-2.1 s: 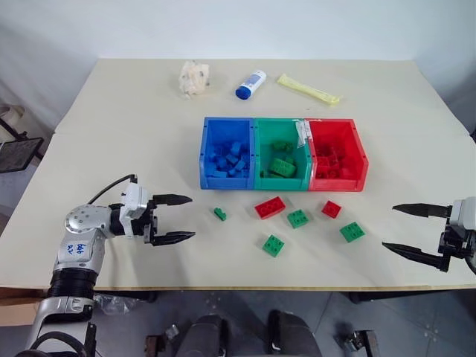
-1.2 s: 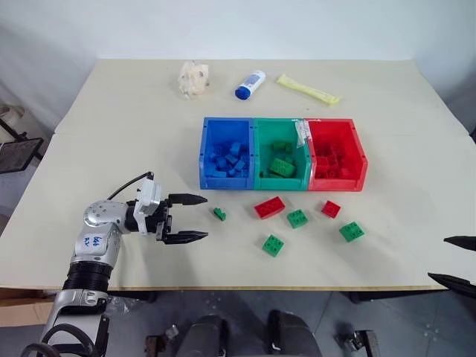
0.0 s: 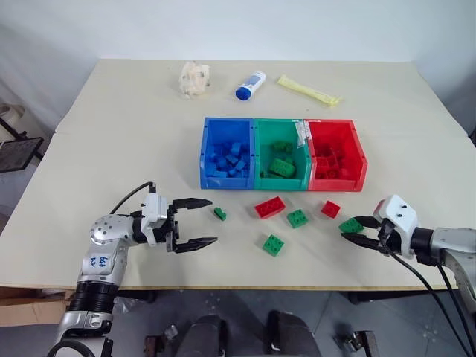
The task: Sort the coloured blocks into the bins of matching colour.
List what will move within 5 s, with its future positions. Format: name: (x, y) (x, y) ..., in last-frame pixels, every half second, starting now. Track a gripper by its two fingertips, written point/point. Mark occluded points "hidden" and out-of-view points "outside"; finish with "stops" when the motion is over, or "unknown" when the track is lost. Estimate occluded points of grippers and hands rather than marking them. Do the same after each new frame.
green square block: (351, 227) (325, 187) (281, 151) stops
small red square block: (331, 209) (326, 208) (326, 208) (331, 209) (330, 209) (330, 209) (332, 201) (334, 164) (324, 151) stops
left gripper: (213, 202)/(218, 239) (212, 198)/(217, 234) (213, 190)/(220, 225) (211, 187)/(219, 220) (208, 194)/(212, 230) (206, 198)/(208, 235) (209, 200)/(211, 238) (209, 199)/(212, 237) (211, 195)/(214, 233) (209, 196)/(213, 234) (207, 198)/(211, 235)
right gripper: (351, 219)/(341, 234) (328, 177)/(315, 196) (287, 135)/(269, 161) (324, 179)/(312, 213) (358, 200)/(347, 232) (361, 201)/(349, 229) (334, 194)/(322, 209) (339, 156)/(325, 172) (343, 136)/(322, 163) (342, 172)/(330, 203) (335, 202)/(330, 235)

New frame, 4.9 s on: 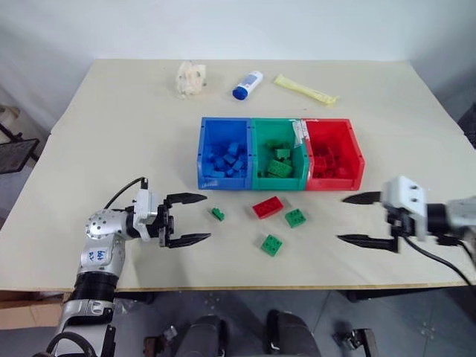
green square block: (295, 218) (296, 218) (292, 205) (271, 170) stops
green square block: (271, 245) (272, 245) (272, 246) (271, 246) (271, 245) (272, 245) (274, 245) (270, 240) (279, 176) (277, 162) (268, 161)
left gripper: (207, 197)/(211, 234) (206, 203)/(210, 240) (205, 204)/(210, 242) (207, 197)/(211, 235) (207, 196)/(211, 234) (204, 201)/(207, 240) (206, 210)/(209, 249) (206, 211)/(211, 250) (212, 209)/(217, 248) (214, 204)/(218, 244) (212, 199)/(216, 237)
right gripper: (341, 201)/(336, 236) (309, 207)/(307, 231) (288, 192)/(285, 212) (285, 142)/(274, 172) (307, 165)/(300, 200) (348, 206)/(348, 242) (287, 222)/(285, 257) (274, 232)/(271, 250) (285, 169)/(276, 187) (288, 143)/(277, 174) (334, 188)/(328, 223)

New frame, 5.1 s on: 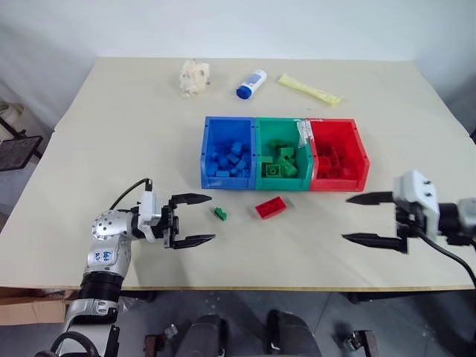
long red block: (271, 208) (269, 208) (269, 208) (266, 207) (264, 204) (339, 148) (336, 158) (337, 158) (338, 159) (342, 160) (343, 161)
left gripper: (212, 198)/(216, 236) (212, 199)/(215, 236) (211, 201)/(214, 239) (208, 205)/(213, 244) (208, 205)/(213, 243) (212, 199)/(214, 237) (216, 198)/(219, 234) (207, 203)/(216, 236) (199, 209)/(213, 239) (212, 201)/(229, 226) (226, 200)/(237, 217)
right gripper: (346, 200)/(341, 236) (322, 199)/(318, 232) (279, 191)/(276, 223) (266, 198)/(265, 226) (269, 197)/(266, 214) (349, 147)/(338, 160) (353, 146)/(334, 174) (345, 168)/(335, 200) (336, 181)/(334, 216) (328, 194)/(331, 230) (333, 194)/(334, 230)

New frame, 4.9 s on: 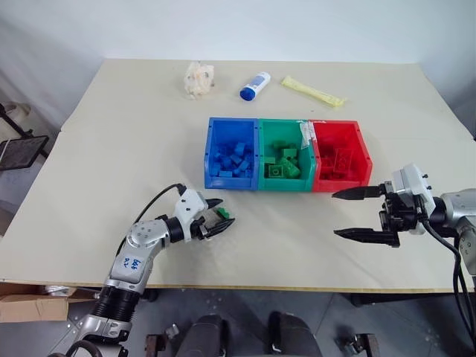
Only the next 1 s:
small narrow green block: (223, 213) (237, 207) (286, 148)
left gripper: (223, 200)/(235, 219) (239, 199)/(247, 211) (288, 139)/(299, 155)
right gripper: (332, 196)/(333, 231) (338, 187)/(336, 223) (346, 174)/(336, 208)

